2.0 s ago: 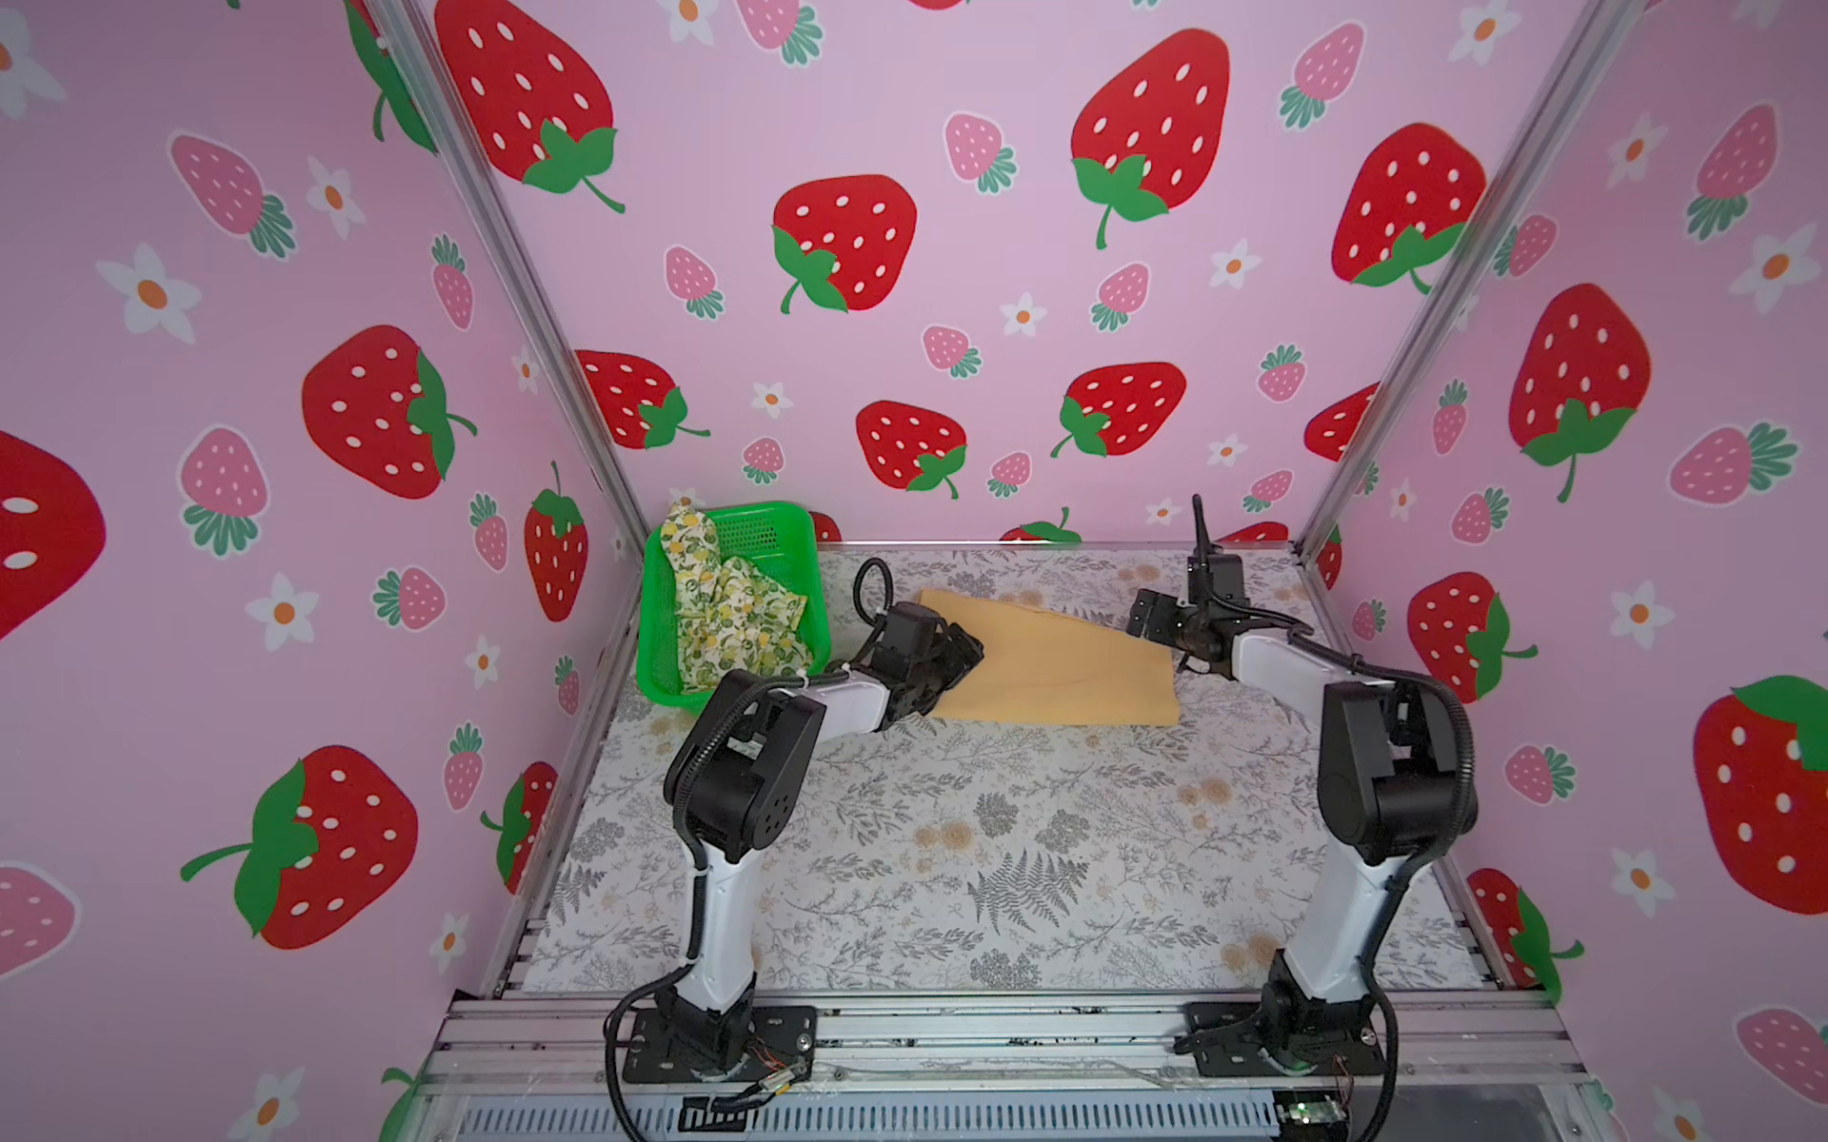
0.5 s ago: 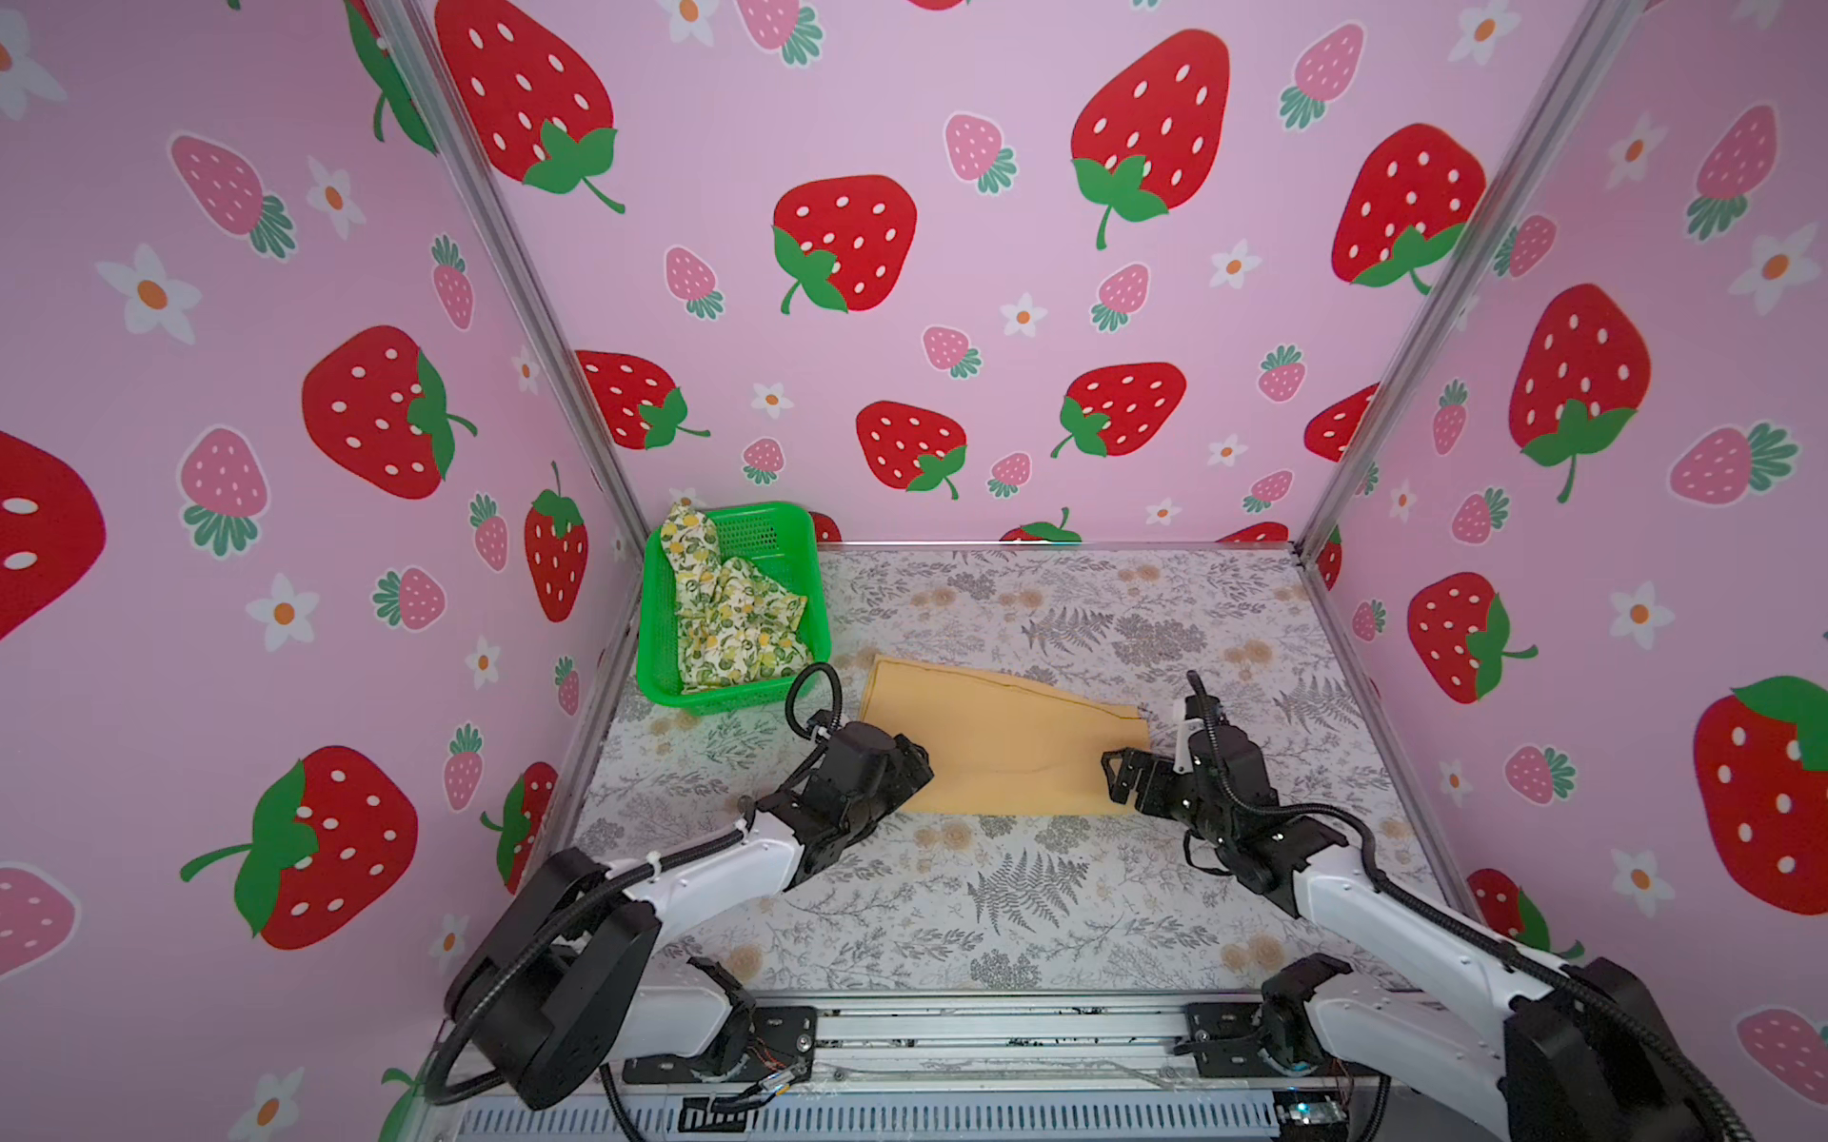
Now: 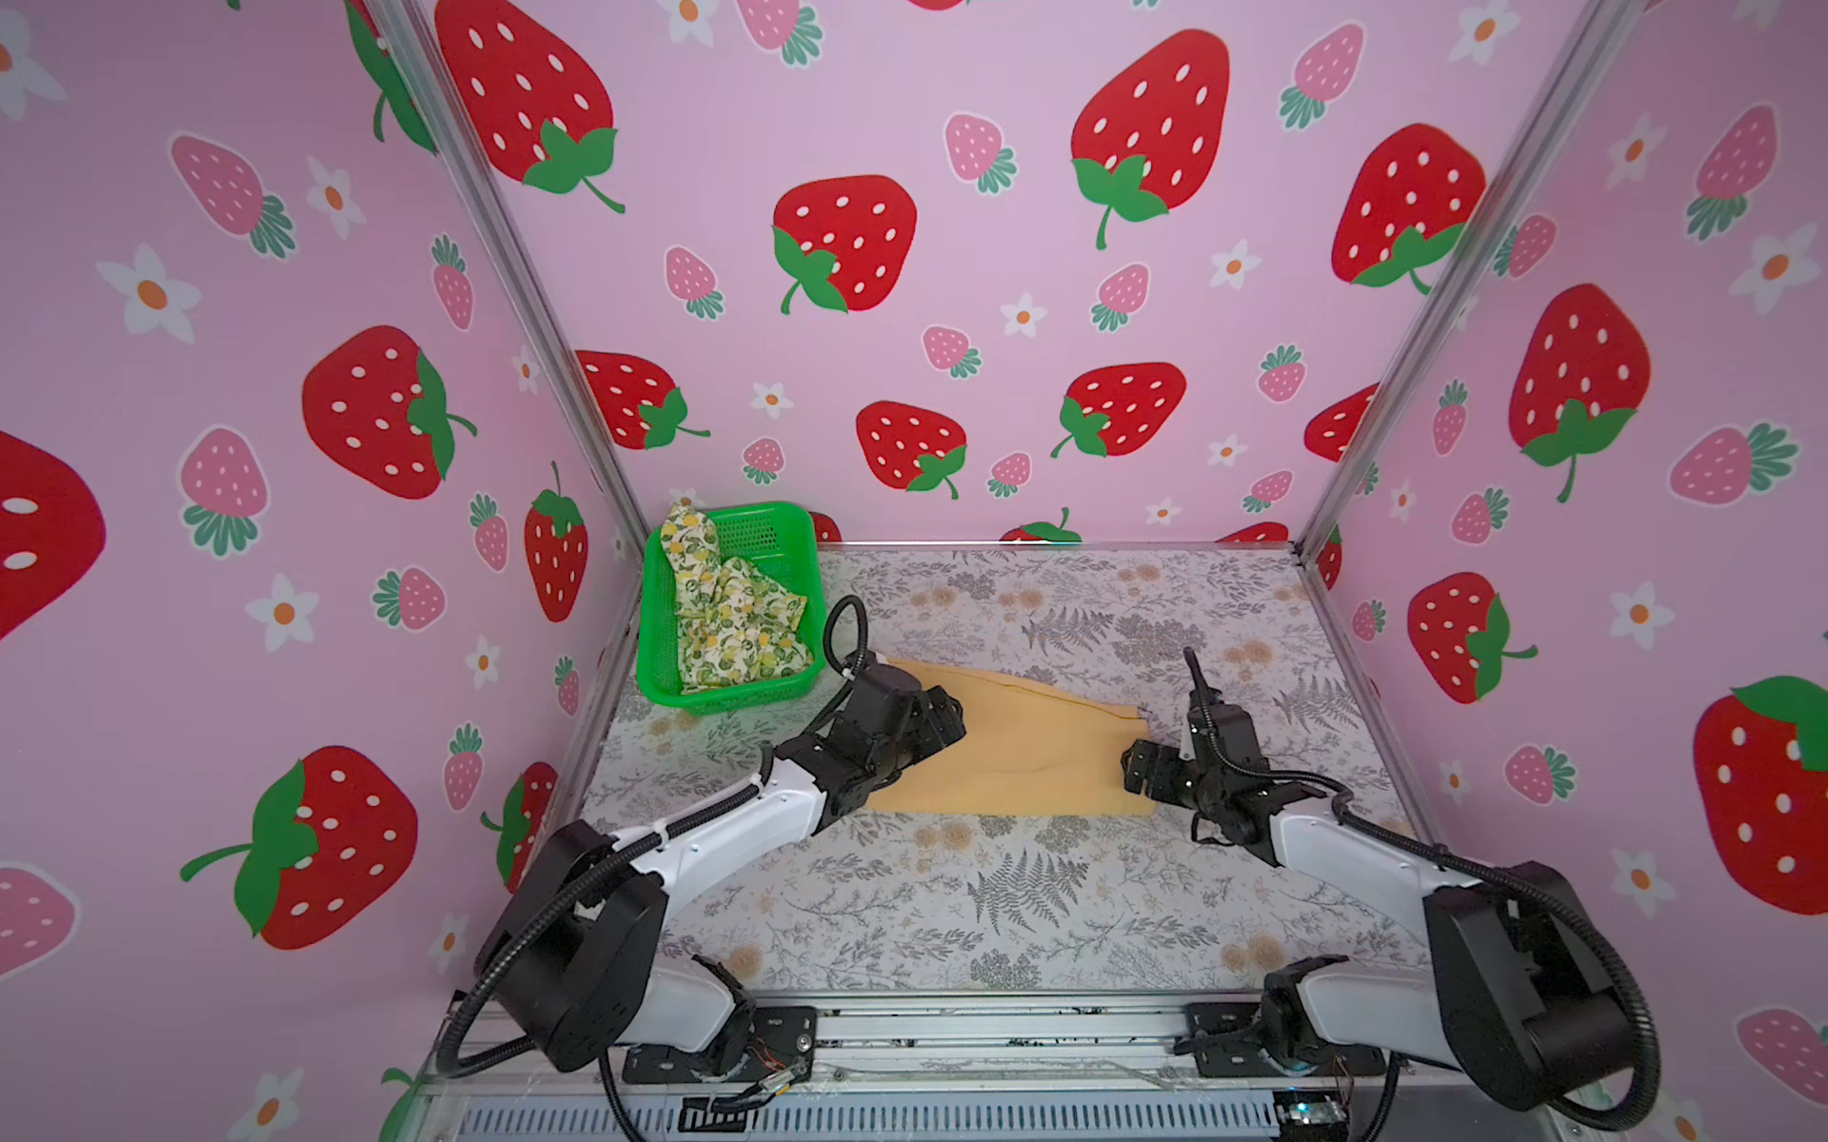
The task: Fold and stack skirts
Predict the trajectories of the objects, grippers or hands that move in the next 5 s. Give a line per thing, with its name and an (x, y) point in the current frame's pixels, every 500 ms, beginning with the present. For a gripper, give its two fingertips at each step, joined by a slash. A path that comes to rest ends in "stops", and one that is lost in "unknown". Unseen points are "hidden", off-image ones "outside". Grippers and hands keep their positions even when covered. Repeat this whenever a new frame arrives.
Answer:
orange skirt: (991, 742) (991, 742) (991, 742) (991, 742) (991, 742) (991, 742) (991, 742) (1005, 730) (1017, 720) stops
robot's left gripper: (904, 737)/(958, 707) (929, 745)/(982, 716) (946, 737)/(1000, 707) (941, 741)/(997, 713) (935, 751)/(993, 727) (923, 757)/(981, 732) (924, 755)/(981, 730) (927, 754)/(985, 729) (1008, 725)/(1061, 699) (1081, 749)/(1128, 721) (1082, 761)/(1127, 731)
robot's right gripper: (1124, 758)/(1183, 773) (1138, 745)/(1200, 757) (1126, 762)/(1192, 771) (1104, 725)/(1168, 733) (1093, 767)/(1149, 776) (1089, 750)/(1134, 760) (1092, 750)/(1117, 756) (1113, 738)/(1119, 739) (1144, 693)/(1151, 693) stops

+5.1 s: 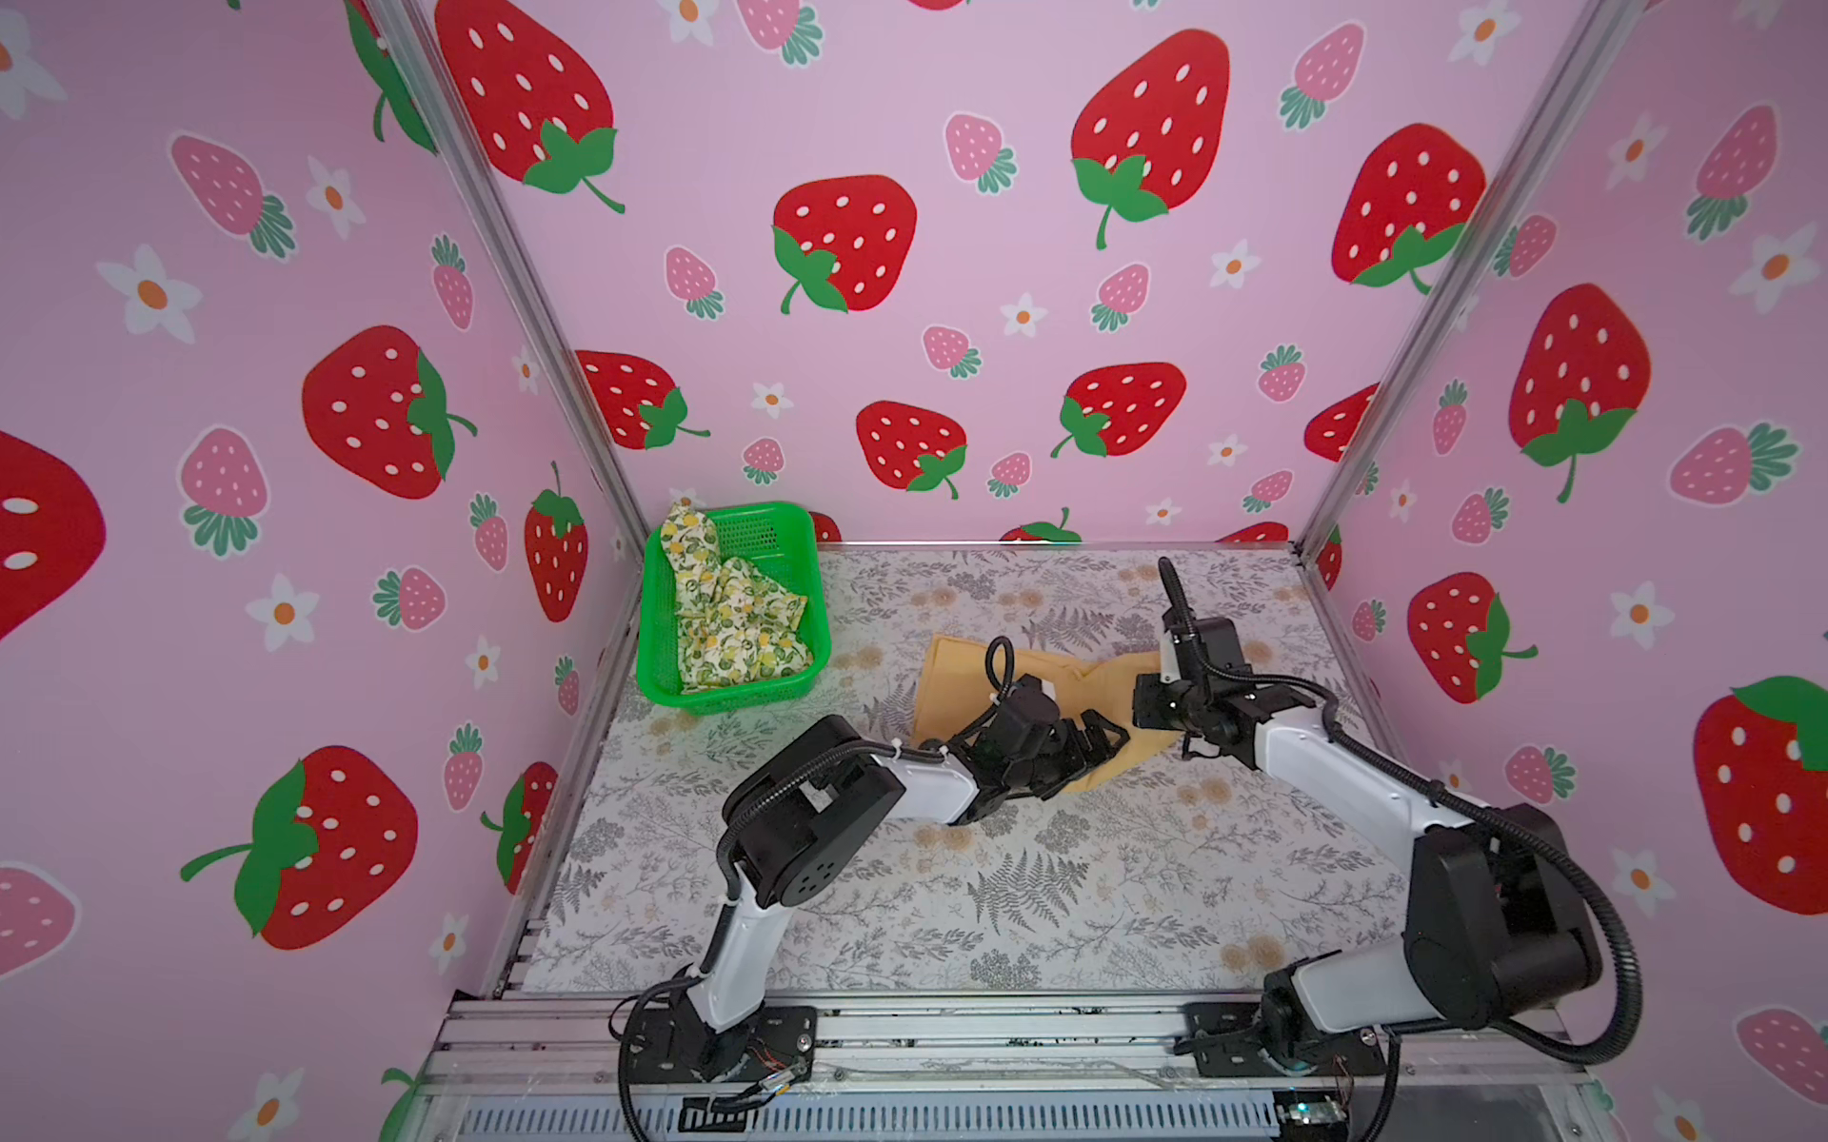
robot's left gripper: (1083, 767)/(1129, 737) (1082, 764)/(1127, 734) (993, 718)/(1038, 687) (945, 754)/(1000, 729) (946, 756)/(1000, 732) (945, 755)/(1000, 732) (946, 754)/(1001, 733) (948, 751)/(1003, 730) (942, 749)/(999, 727) (983, 668)/(1038, 646) (989, 719)/(1038, 690)
robot's right gripper: (1141, 695)/(1147, 696) (1134, 688)/(1140, 689) (1144, 676)/(1150, 677) (1147, 667)/(1153, 668) (1102, 668)/(1107, 669) (1049, 666)/(1054, 668) (1016, 668)/(1022, 671) (989, 665)/(1018, 684) (978, 638)/(1011, 667) (1012, 597)/(1051, 622) (1016, 620)/(1054, 646)

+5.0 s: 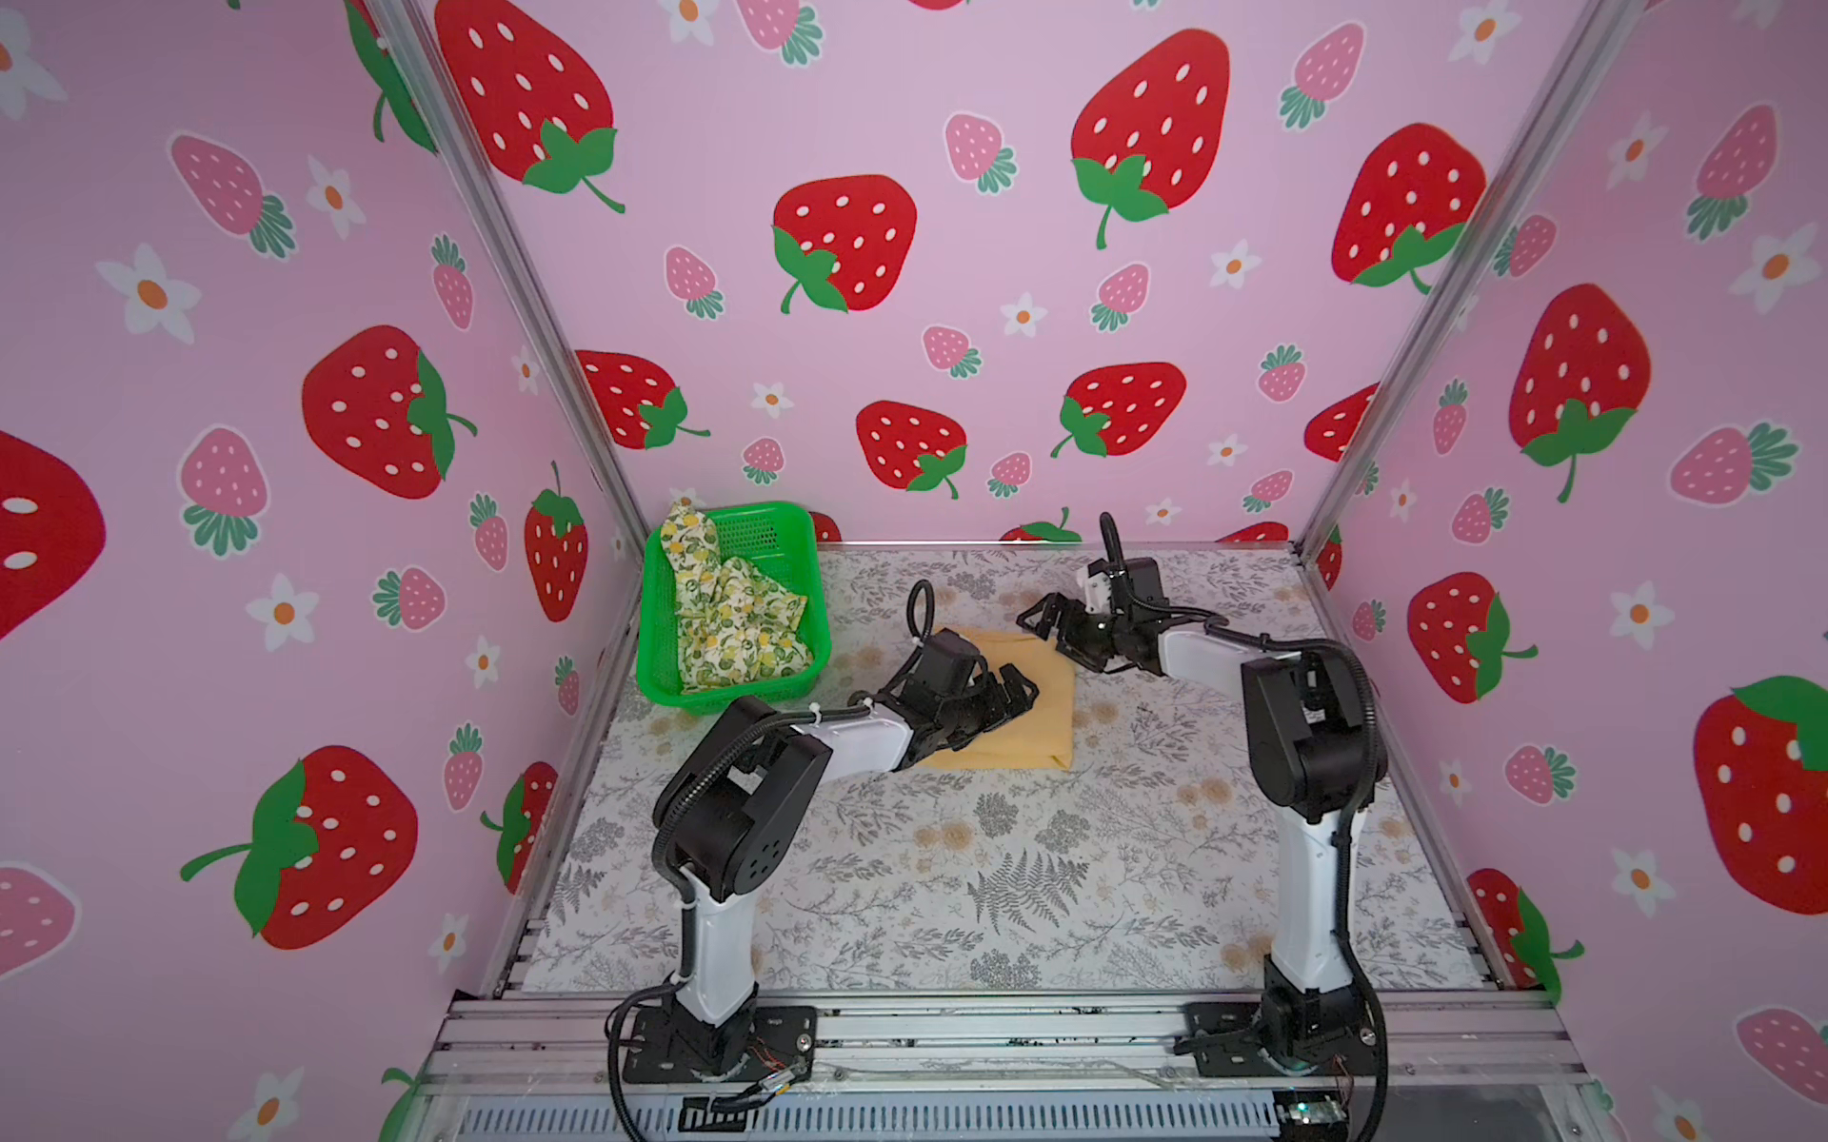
orange skirt: (1000, 699) (994, 711) (988, 708) (980, 702) (980, 705) (980, 707) (980, 708) (981, 706) (1037, 682) (1120, 622) (1200, 611)
robot's left gripper: (989, 719)/(1038, 690) (975, 737)/(1023, 708) (955, 703)/(1003, 674) (957, 670)/(1010, 647) (932, 738)/(983, 710) (926, 745)/(977, 716) (921, 703)/(974, 676) (906, 695)/(960, 666) (900, 696)/(953, 667) (889, 691)/(943, 663) (872, 692)/(927, 662)
robot's right gripper: (1016, 620)/(1054, 646) (1012, 640)/(1048, 664) (1020, 708)/(1059, 732) (999, 708)/(1051, 718) (1040, 665)/(1100, 672) (1018, 674)/(1073, 674) (1010, 696)/(1058, 694) (1020, 700)/(1031, 700) (1085, 664)/(1090, 664) (1167, 601)/(1172, 601) (1240, 595)/(1246, 594)

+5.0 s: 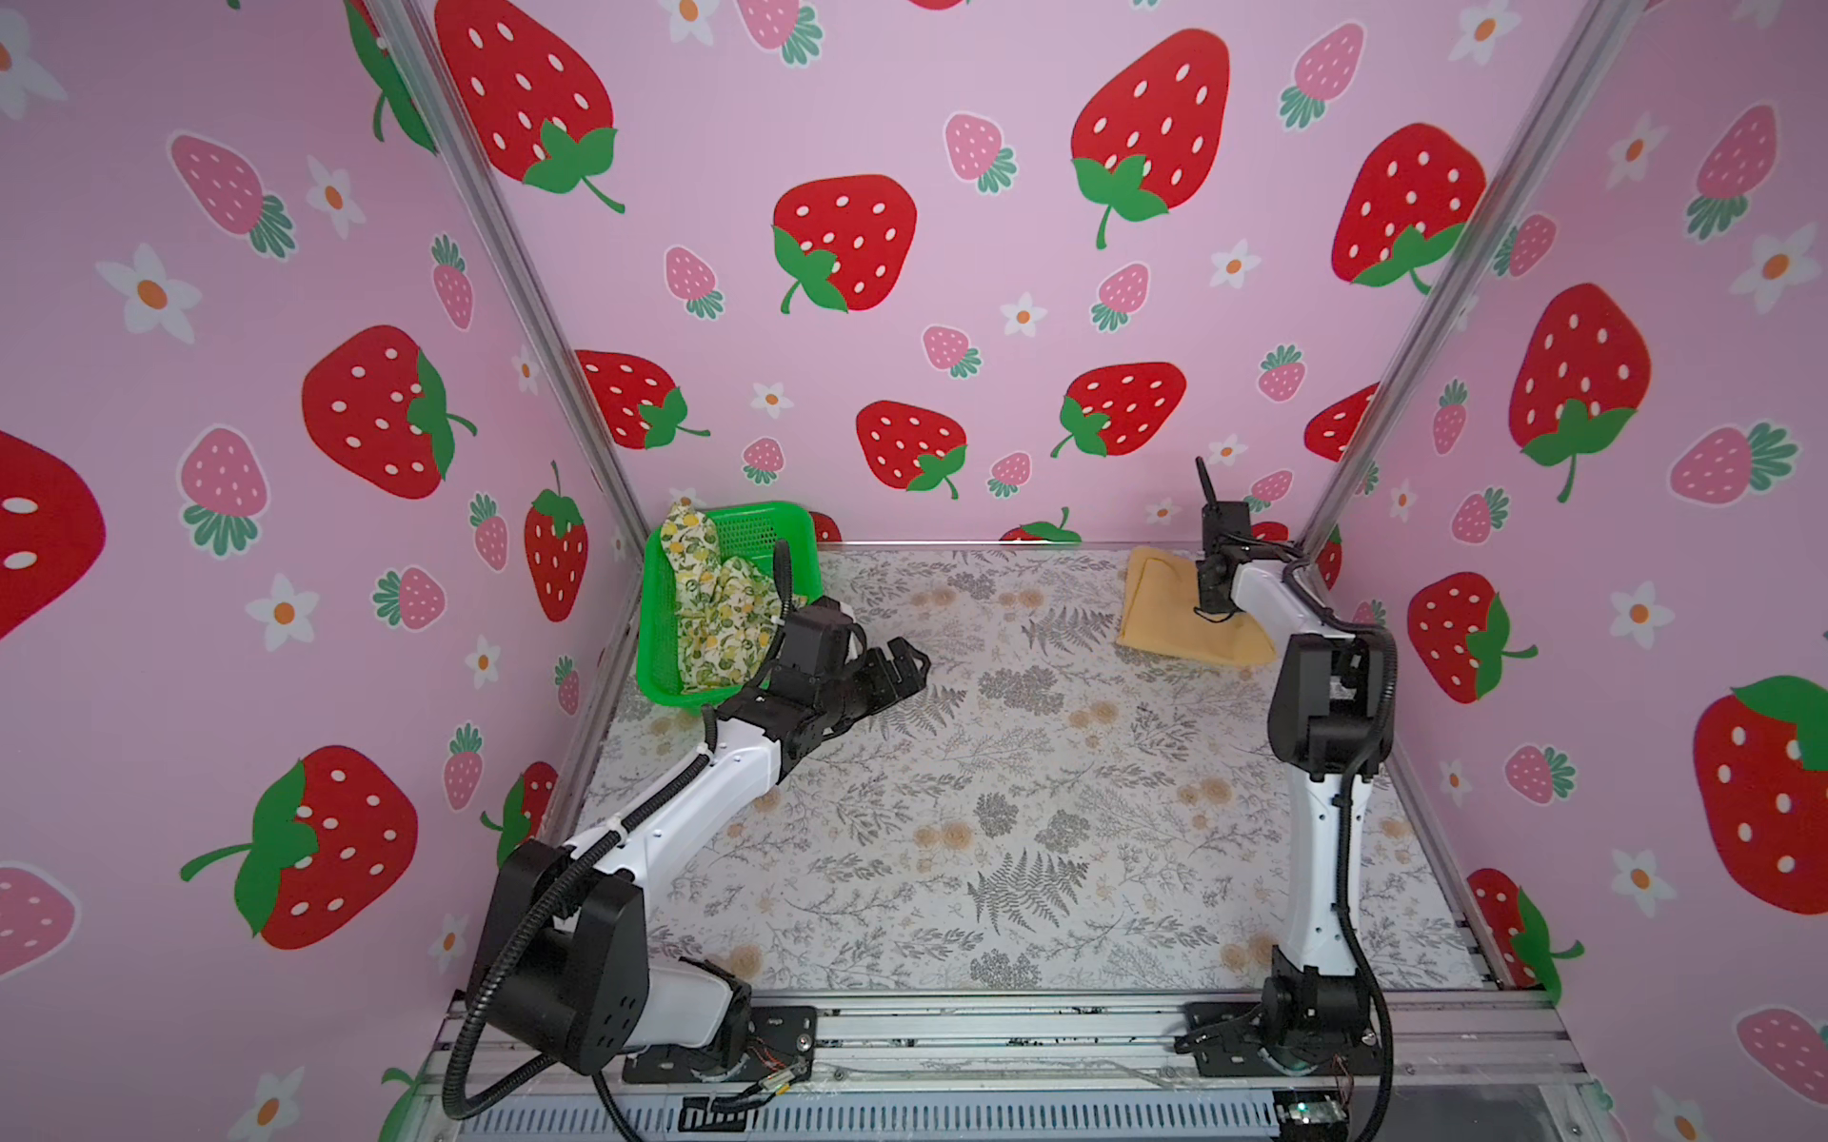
lemon-print skirt: (731, 614) (731, 614) (731, 614) (731, 614) (731, 614) (733, 622) (758, 615) (842, 641) (954, 697) (1074, 728) (1091, 717)
robot's left gripper: (872, 692)/(927, 662) (853, 673)/(908, 640) (770, 626)/(824, 581) (710, 608)/(767, 574) (723, 656)/(775, 637) (747, 647)/(750, 646) (745, 575)/(748, 573) (855, 576)/(859, 574) (972, 647)/(976, 646) (1106, 678)/(1124, 678) (1031, 662)/(1081, 654)
robot's right gripper: (1240, 595)/(1246, 594) (1212, 576)/(1275, 573) (1137, 512)/(1209, 515) (1028, 630)/(1091, 623) (1016, 649)/(1077, 642) (1015, 659)/(1076, 651) (1028, 648)/(1093, 642) (1064, 618)/(1135, 617) (1143, 626)/(1216, 637) (1184, 648)/(1257, 665) (1176, 648)/(1250, 662)

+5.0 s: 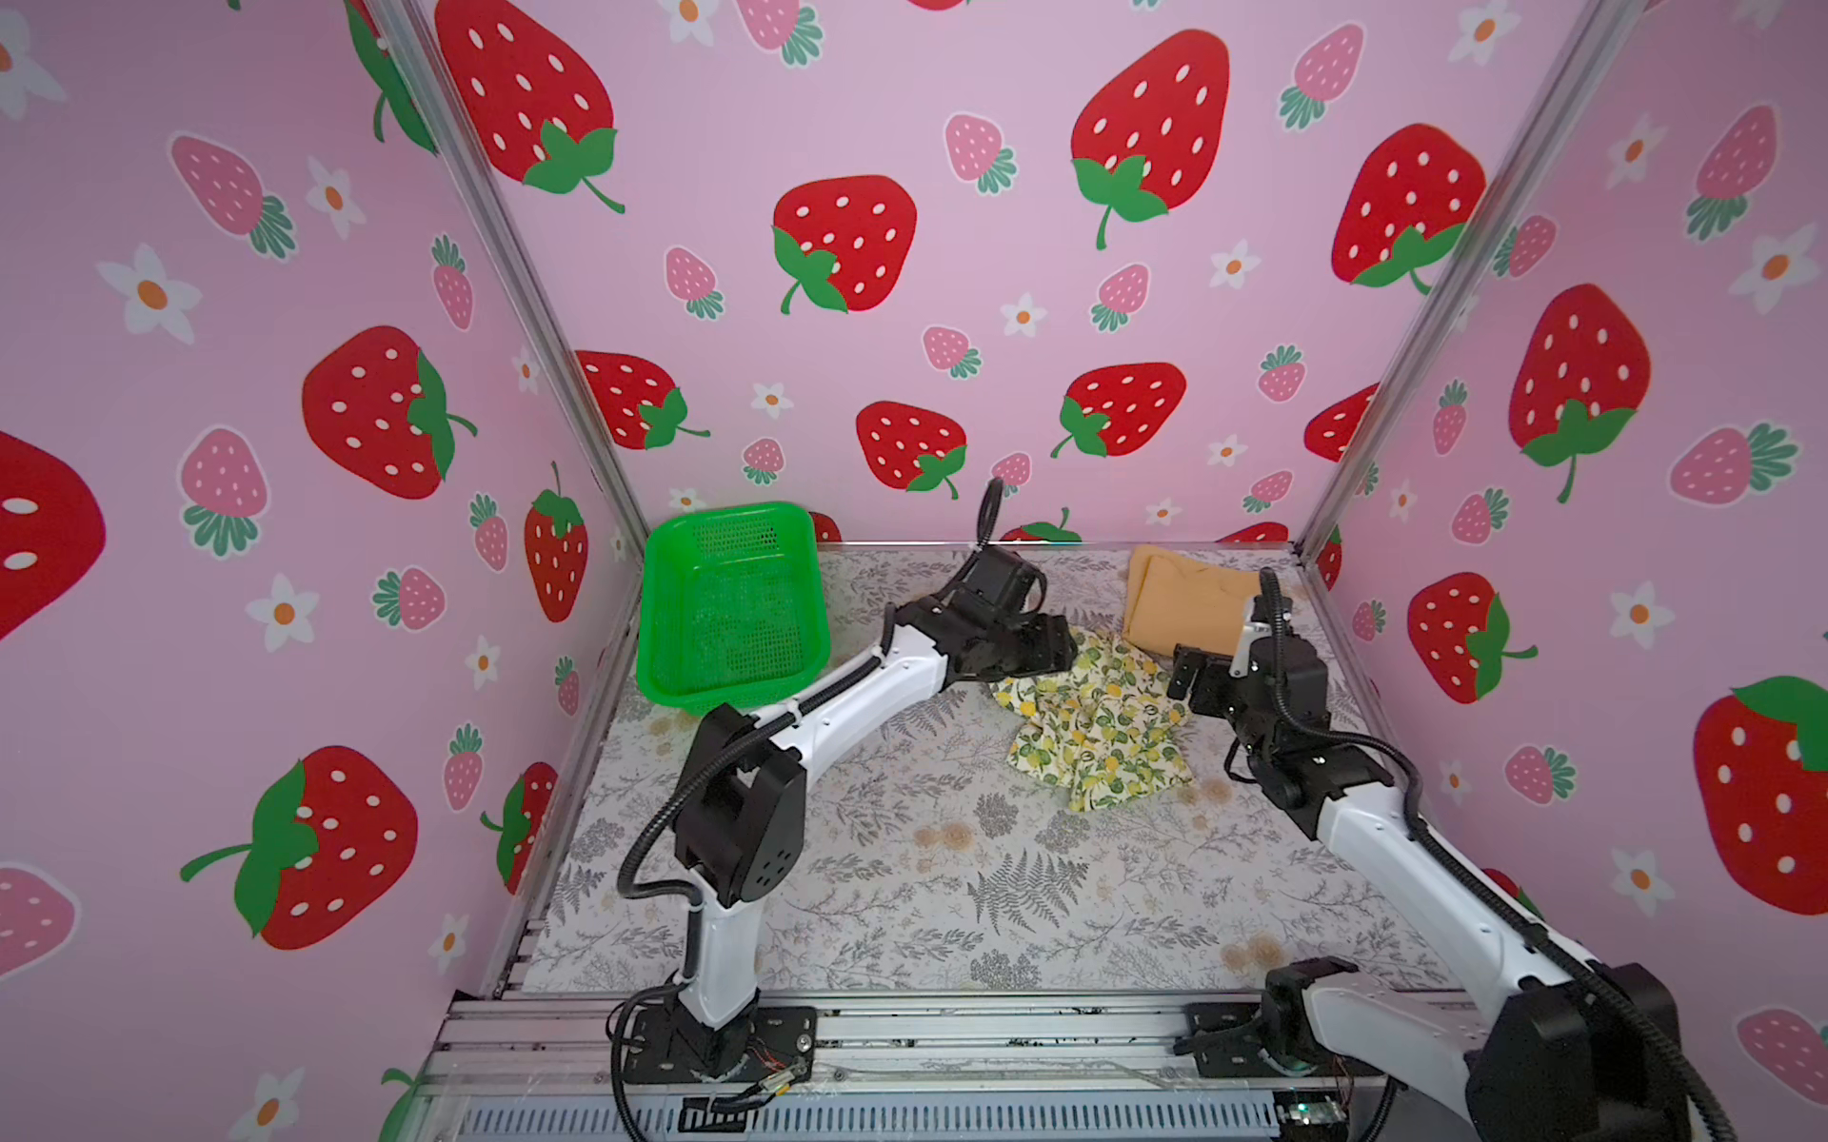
robot's left gripper: (1031, 662)/(1081, 654) (961, 708)/(1005, 693) (960, 708)/(1006, 690) (952, 715)/(1010, 692) (951, 717)/(1008, 693) (958, 730)/(1016, 709) (981, 761)/(1041, 747) (963, 729)/(1023, 710) (957, 736)/(1016, 716) (959, 744)/(1017, 723) (975, 757)/(1030, 740)
robot's right gripper: (1176, 648)/(1250, 662) (1072, 723)/(1139, 721) (1061, 756)/(1119, 761) (1060, 770)/(1116, 780) (1072, 767)/(1098, 772) (1128, 706)/(1134, 707) (1111, 729)/(1164, 741) (1071, 755)/(1120, 769) (1074, 753)/(1103, 763) (1080, 729)/(1086, 731) (1105, 704)/(1107, 704)

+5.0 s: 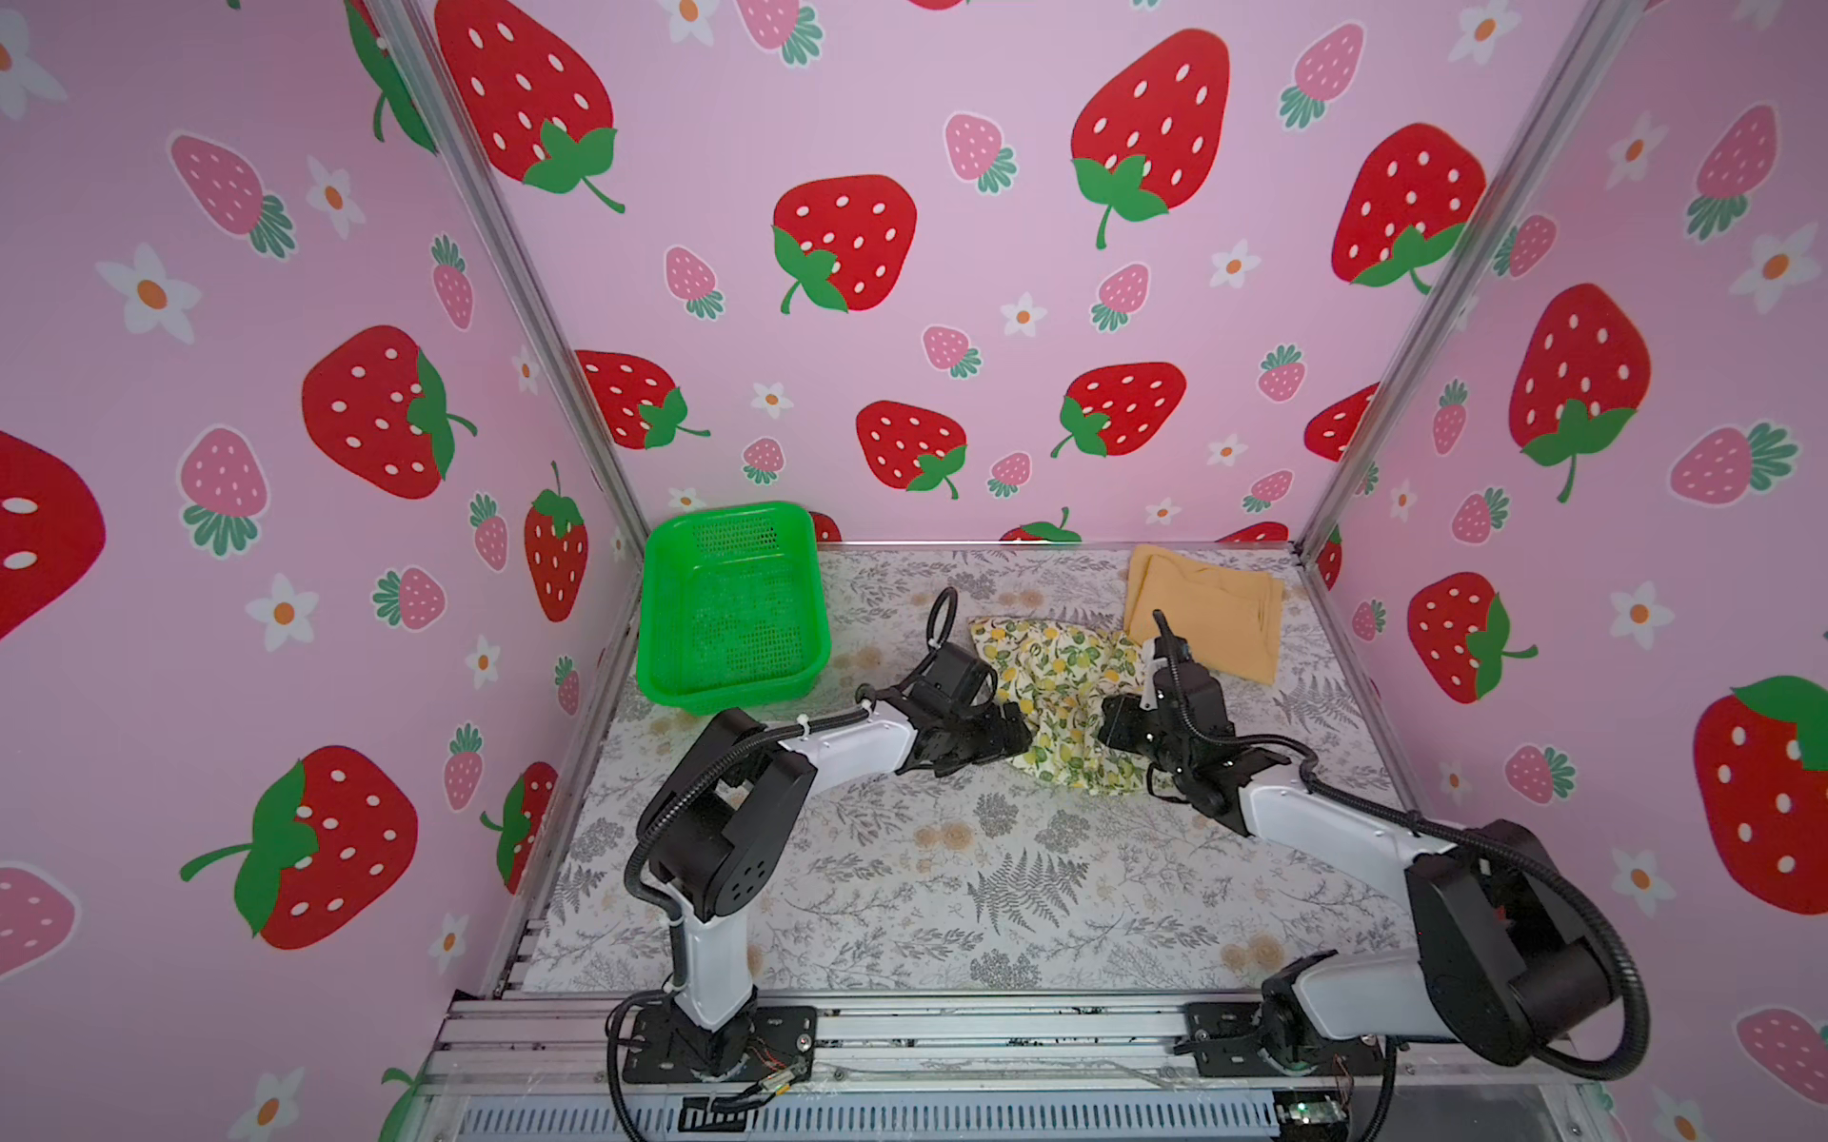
lemon-print skirt: (1074, 705) (1088, 705) (1105, 709) (1106, 713) (1074, 721) (1045, 745) (1023, 766) (1010, 781) (1002, 795) stops
robot's left gripper: (975, 757)/(1030, 740) (1001, 751)/(1052, 737) (1020, 747)/(1045, 741) (1028, 742)/(1030, 741) (972, 702)/(975, 701) (946, 695)/(948, 695) (900, 806)/(903, 805) (866, 858)/(890, 846) (867, 756)/(926, 730) (907, 740)/(963, 717) (915, 745)/(969, 723)
robot's right gripper: (1105, 704)/(1107, 704) (1162, 684)/(1164, 684) (1207, 680)/(1210, 681) (1224, 686)/(1226, 687) (1212, 713)/(1214, 714) (1200, 718)/(1202, 719) (1171, 700)/(1228, 723) (1130, 688)/(1182, 710) (1085, 700)/(1134, 718) (1078, 722)/(1088, 727) (1038, 749)/(1063, 753)

